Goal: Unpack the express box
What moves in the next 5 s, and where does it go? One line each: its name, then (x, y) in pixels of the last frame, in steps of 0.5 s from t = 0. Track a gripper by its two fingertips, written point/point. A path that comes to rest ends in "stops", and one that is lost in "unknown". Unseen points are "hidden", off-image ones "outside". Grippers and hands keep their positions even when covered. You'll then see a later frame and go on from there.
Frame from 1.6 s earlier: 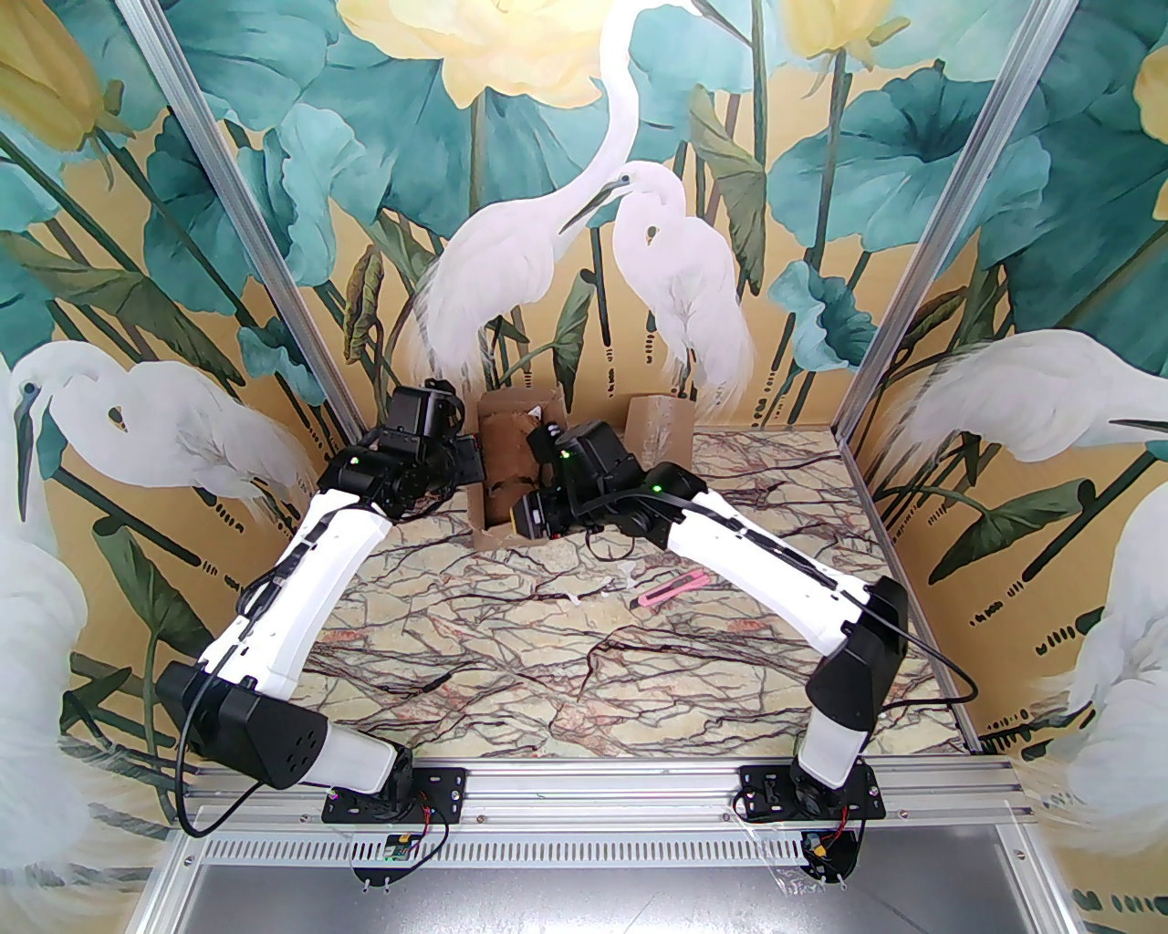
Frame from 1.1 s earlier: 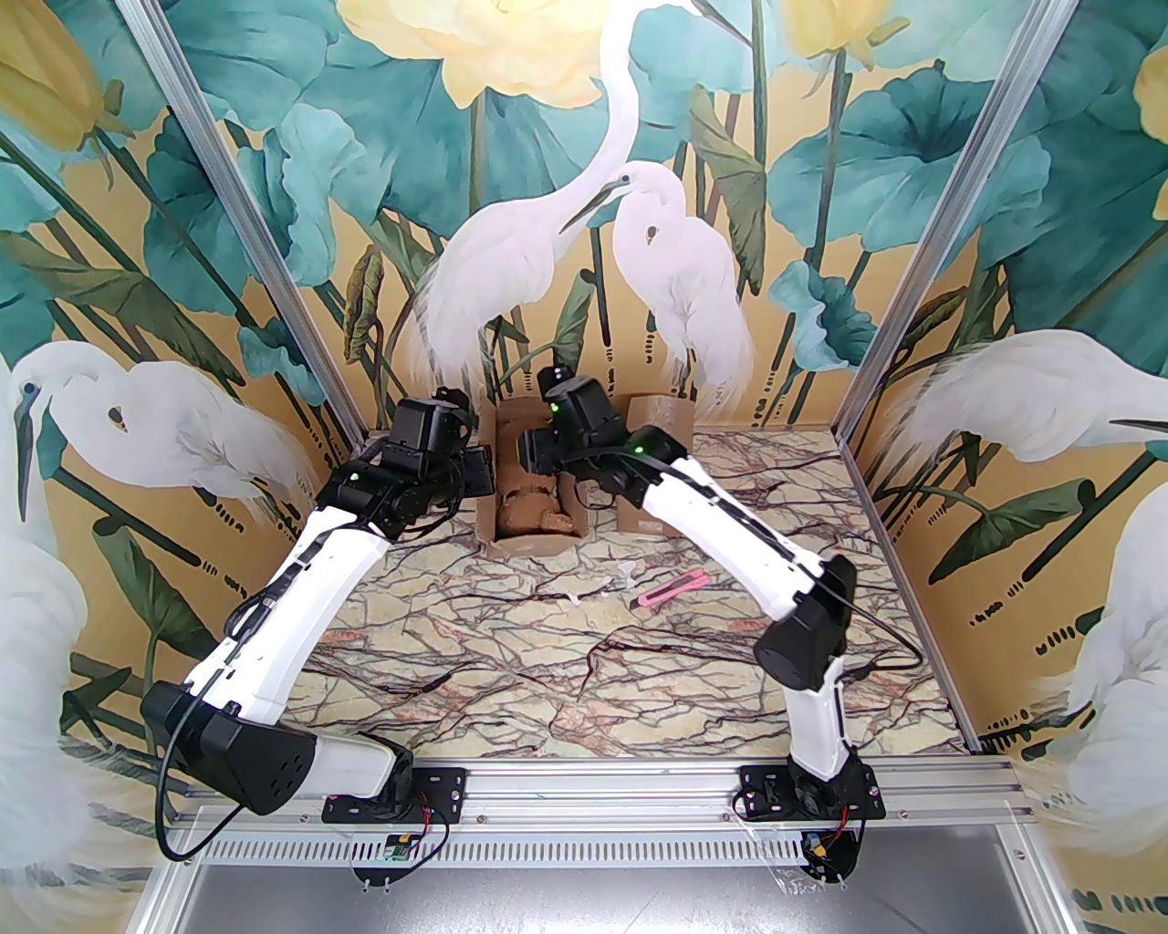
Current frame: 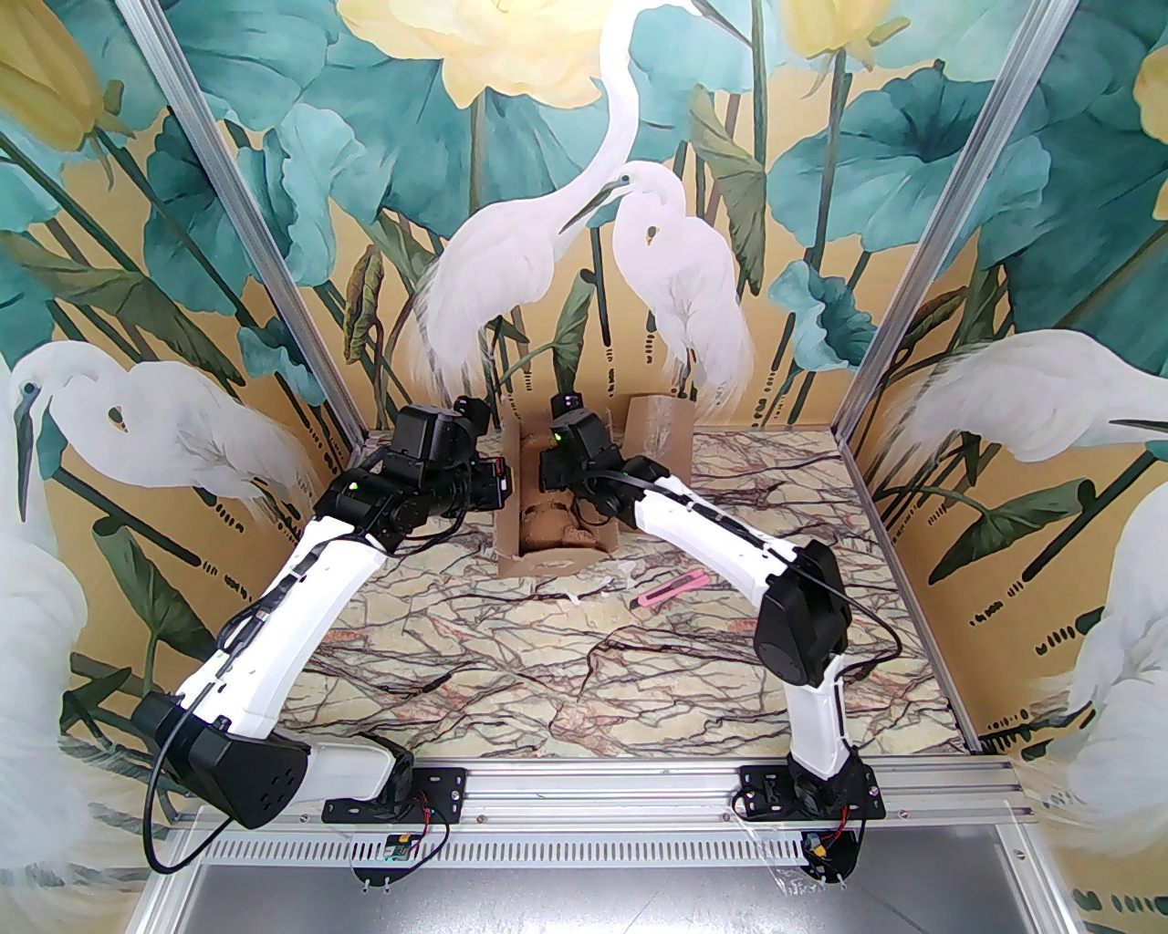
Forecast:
open cardboard box: (555, 498) (529, 503) (503, 508) (477, 509) (451, 491) stops
brown teddy bear: (555, 502) (549, 474) (543, 446) (541, 432) (553, 478) (544, 536) stops
taped cardboard box: (655, 463) (655, 463) (655, 463) (655, 463) (655, 463) (655, 463) (655, 463) (655, 463) (655, 465) (656, 472) (659, 488)
left gripper: (511, 478)/(506, 489) (488, 477)/(483, 488) (465, 477)/(460, 486) (444, 472)/(439, 481) (431, 449)/(425, 458) (433, 443)/(427, 452) (501, 440)/(495, 452) (569, 437)/(564, 452) (629, 439)/(619, 457) (655, 461)/(624, 478) (670, 490)/(624, 499)
right gripper: (542, 469)/(551, 487) (545, 438)/(552, 468) (547, 408)/(552, 449) (550, 393)/(554, 440) (553, 442)/(557, 469) (527, 485)/(537, 504) (583, 470)/(595, 489) (638, 455)/(653, 475) (681, 444)/(699, 465) (673, 446)/(700, 471) (675, 453)/(706, 478)

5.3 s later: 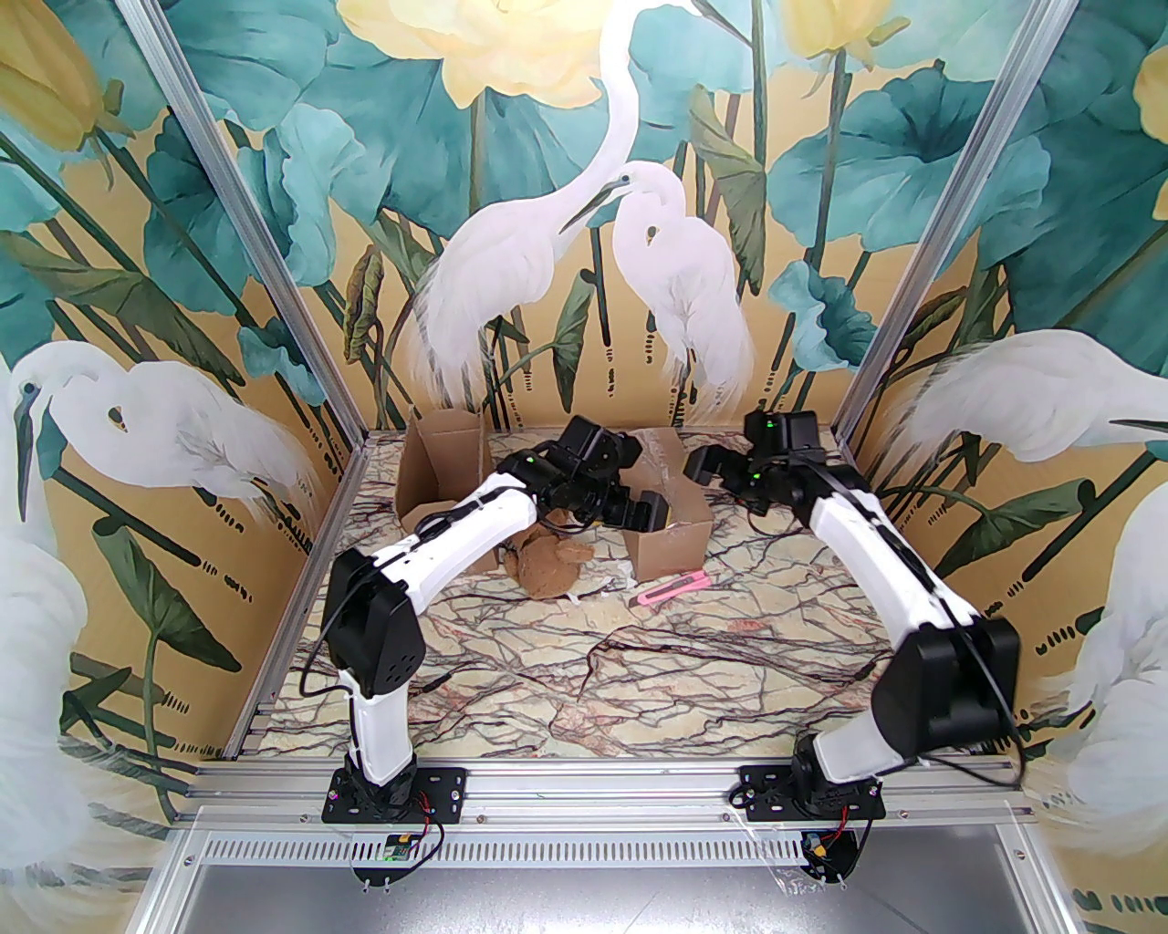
taped cardboard box: (662, 505) (661, 504) (654, 499) (649, 491) stops
pink utility knife: (672, 589) (672, 589) (672, 589) (672, 589) (671, 590) (670, 591) (681, 595) (723, 604) (721, 604) (723, 606) (723, 589)
left gripper: (670, 514)/(620, 513) (648, 496)/(610, 500) (614, 490)/(593, 501) (608, 493)/(590, 505) (605, 498)/(586, 509) stops
right gripper: (686, 463)/(714, 483) (692, 553)/(737, 609) (676, 561)/(720, 611) (670, 557)/(713, 607) (673, 561)/(704, 601) (677, 569)/(695, 595) (686, 578)/(699, 595) (725, 582)/(745, 607) (717, 582)/(746, 615) (725, 593)/(737, 607) (725, 578)/(735, 593)

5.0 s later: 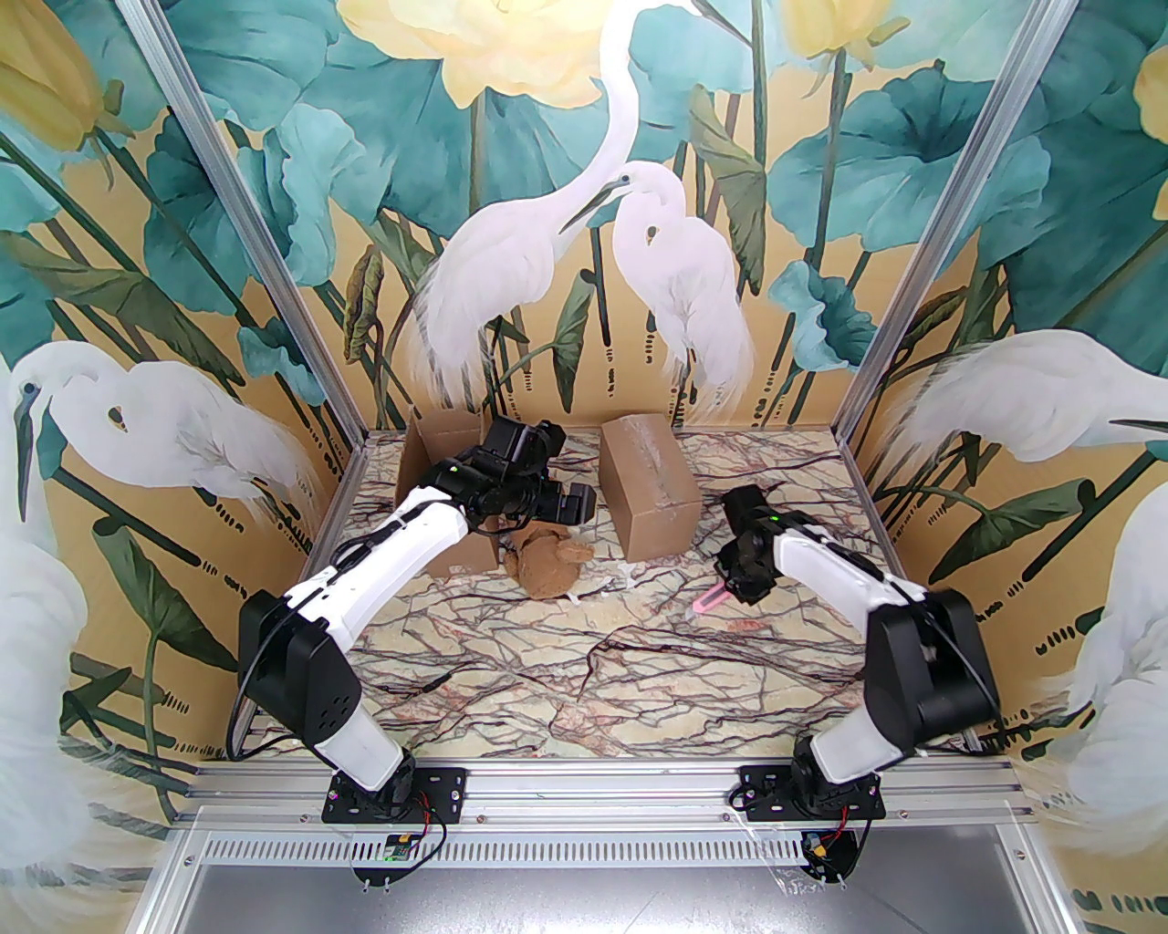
pink utility knife: (723, 589) (729, 557) (734, 525) (740, 499) (742, 497) stops
left gripper: (599, 502)/(579, 511) (643, 513)/(623, 523) (687, 525)/(667, 536) (723, 533)/(703, 544) (724, 526)/(704, 537) (724, 520)/(706, 530) (723, 518)/(712, 527) (718, 513)/(709, 525) (714, 508)/(705, 522) (703, 489)/(692, 504) (665, 426)/(644, 439)
right gripper: (725, 578)/(735, 593) (728, 547)/(739, 562) (731, 516)/(742, 530) (734, 490)/(744, 505) (734, 485)/(743, 502) (731, 482)/(740, 500) (717, 482)/(726, 502) (713, 480)/(724, 500) (709, 478)/(721, 499) (708, 476)/(720, 498) (721, 480)/(730, 499)

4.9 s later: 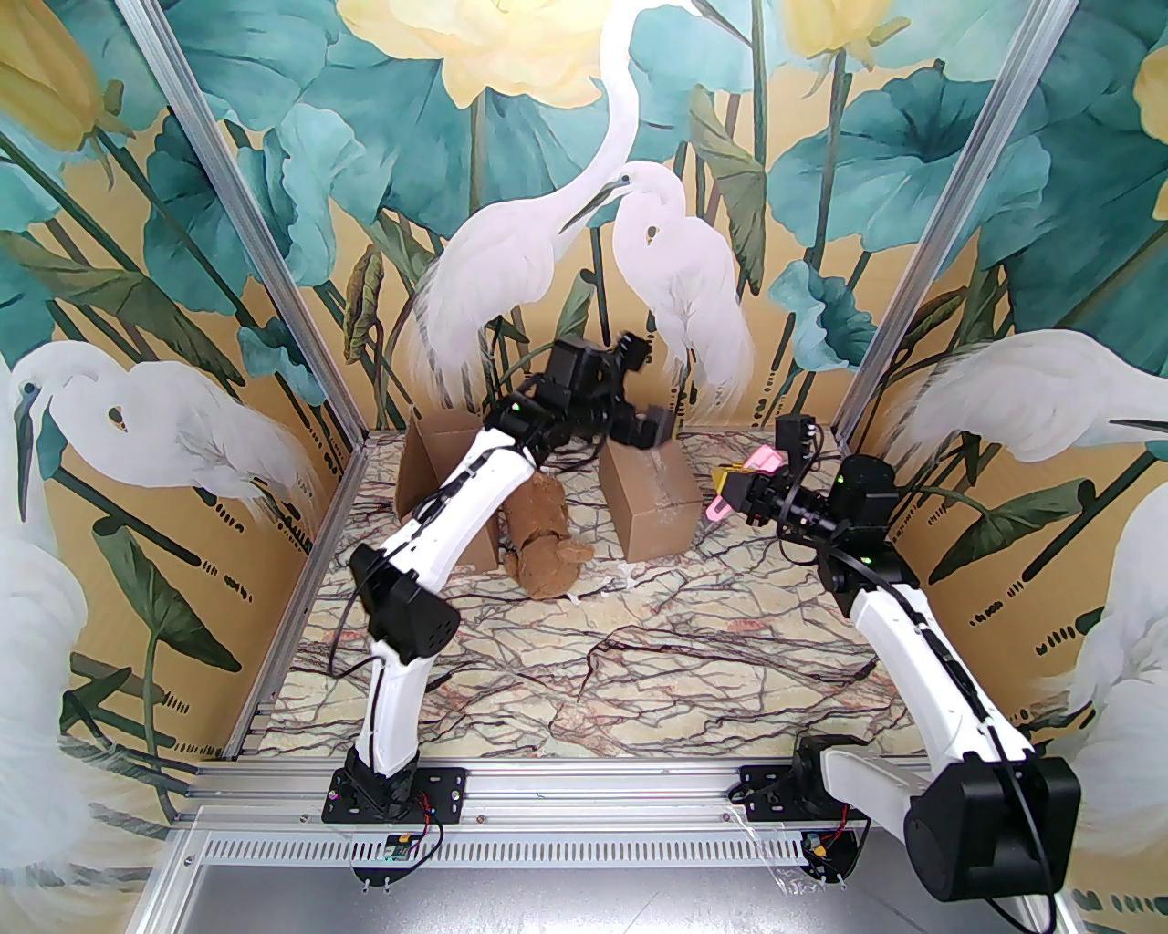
taped cardboard box: (650, 487) (650, 487) (654, 491) (659, 505) (666, 527) (668, 542) stops
pink utility knife: (743, 485) (752, 504) (748, 514) (748, 522) (752, 529) (757, 535) (748, 504) (705, 443) (667, 432) (652, 439) (637, 447)
left gripper: (673, 429)/(650, 442) (631, 416)/(619, 430) (634, 424)/(619, 438) (637, 444)/(616, 457) (640, 473)/(612, 484) (638, 482)/(607, 493) (632, 475)/(602, 490) (632, 488)/(595, 504) (629, 494)/(589, 511) stops
right gripper: (717, 476)/(726, 496) (734, 494)/(743, 509) (732, 502)/(741, 517) (733, 510)/(742, 524) (736, 517)/(745, 532) (740, 524)/(749, 538) (729, 495)/(738, 509) (687, 438)/(696, 454) (650, 427)/(660, 442) (634, 430)/(645, 448) (617, 434)/(630, 454)

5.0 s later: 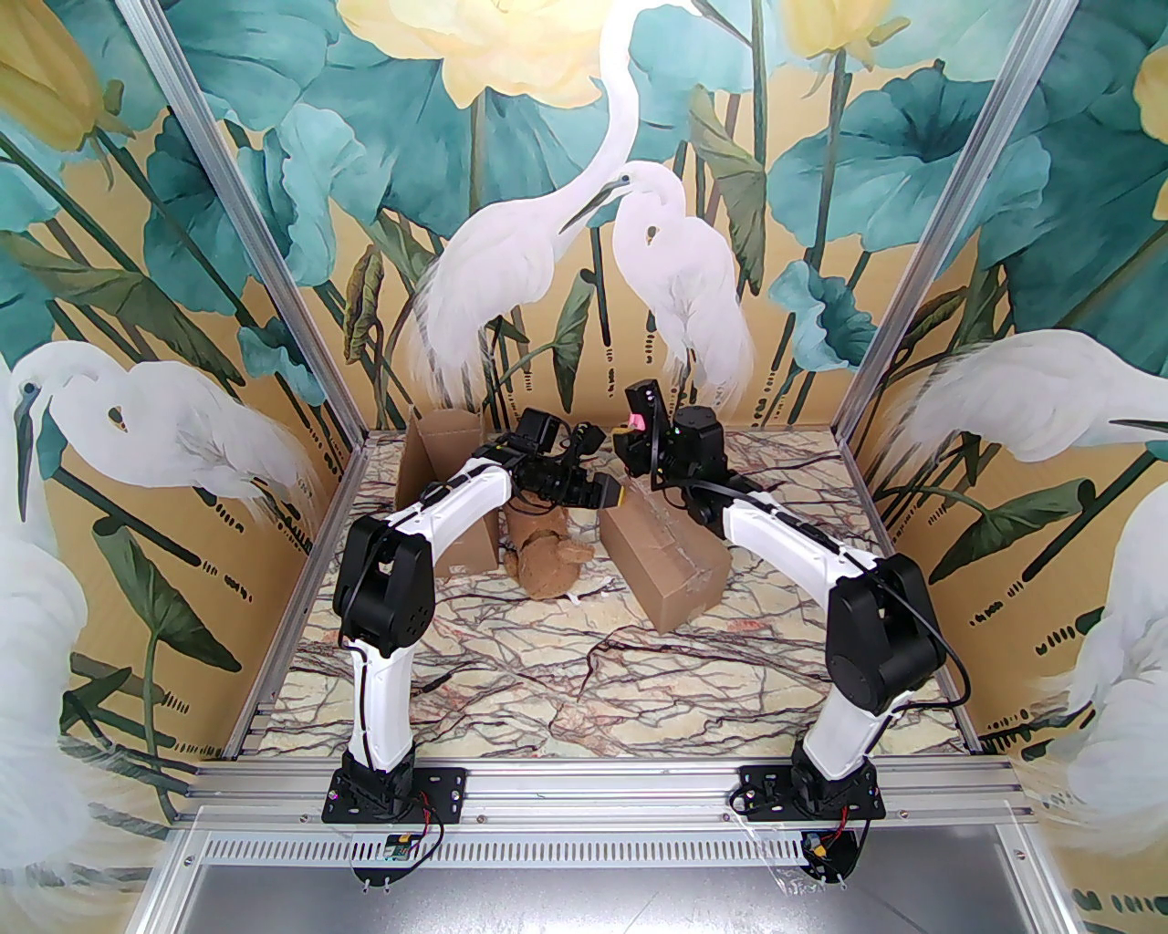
taped cardboard box: (664, 545) (664, 545) (664, 553) (664, 553) (663, 556) (661, 560) (659, 564) (655, 569) (652, 574) (657, 578) (662, 582)
pink utility knife: (637, 447) (635, 456) (641, 465) (642, 465) (646, 468) (649, 471) (650, 475) (645, 479) (641, 485) (646, 492) (650, 499)
left gripper: (624, 494)/(588, 511) (622, 491)/(586, 511) (622, 489)/(586, 513) (622, 461)/(599, 476) (626, 467)/(601, 482) (629, 473)/(604, 487) (628, 476)/(604, 491) (620, 476)/(598, 492) (616, 477)/(595, 493) (628, 481)/(603, 498) (639, 485)/(612, 503)
right gripper: (617, 434)/(630, 454) (617, 443)/(630, 463) (620, 452)/(635, 473) (622, 452)/(637, 473) (627, 456)/(640, 476) (631, 459)/(644, 479) (631, 464)/(644, 484) (624, 470)/(638, 489) (620, 475)/(634, 494) (624, 481)/(638, 500) (628, 487)/(643, 506)

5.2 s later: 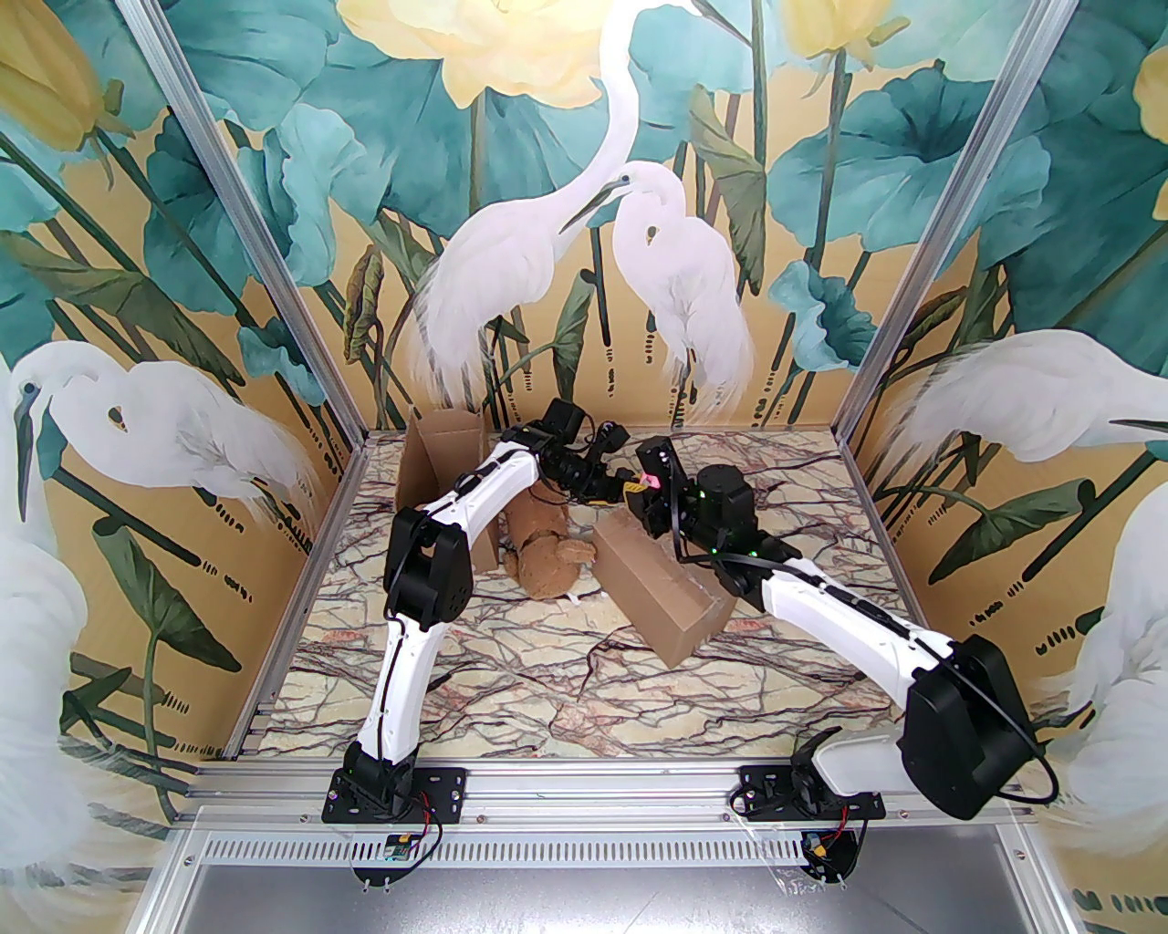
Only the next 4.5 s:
pink utility knife: (652, 502) (655, 506) (659, 510) (661, 513) (663, 516) (669, 525) (675, 533) (678, 535) (676, 527) (674, 519)
left gripper: (644, 487)/(615, 505) (634, 485)/(607, 502) (625, 483)/(598, 498) (624, 498)/(597, 511) (631, 524)/(602, 533) (631, 524)/(601, 534) (630, 524)/(599, 536) (627, 516)/(597, 529) (620, 498)/(593, 512) (614, 480)/(589, 494)
right gripper: (630, 489)/(644, 509) (632, 493)/(647, 513) (635, 497)/(650, 517) (637, 499)/(652, 520) (640, 502)/(654, 523) (646, 511)/(661, 532) (653, 520)/(668, 540) (656, 523)/(671, 543) (654, 517)/(670, 535) (652, 511)/(668, 528)

